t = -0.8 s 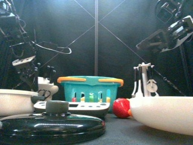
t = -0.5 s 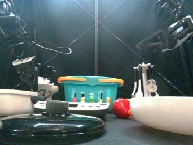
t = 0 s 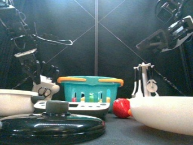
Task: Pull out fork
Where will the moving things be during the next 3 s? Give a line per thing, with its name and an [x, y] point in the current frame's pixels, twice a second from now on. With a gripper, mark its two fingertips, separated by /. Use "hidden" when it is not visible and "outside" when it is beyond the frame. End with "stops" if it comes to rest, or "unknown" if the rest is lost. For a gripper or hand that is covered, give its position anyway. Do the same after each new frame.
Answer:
white toy fork: [35, 95] [34, 95] [33, 93] [32, 92] [32, 93] [33, 90] [33, 84]
white knife block with utensils: [44, 90] [43, 89] [43, 88] [42, 87] [40, 90] stops
left gripper: [37, 84]/[40, 83] [35, 85]/[38, 84] [34, 83]/[38, 82] [34, 82]/[37, 81] [33, 82]/[36, 81] [34, 79]/[37, 78] [34, 73]/[37, 72]
right gripper: [136, 46]/[138, 50] [136, 46]/[138, 50] [136, 48]/[138, 51] [136, 50]/[138, 54] stops

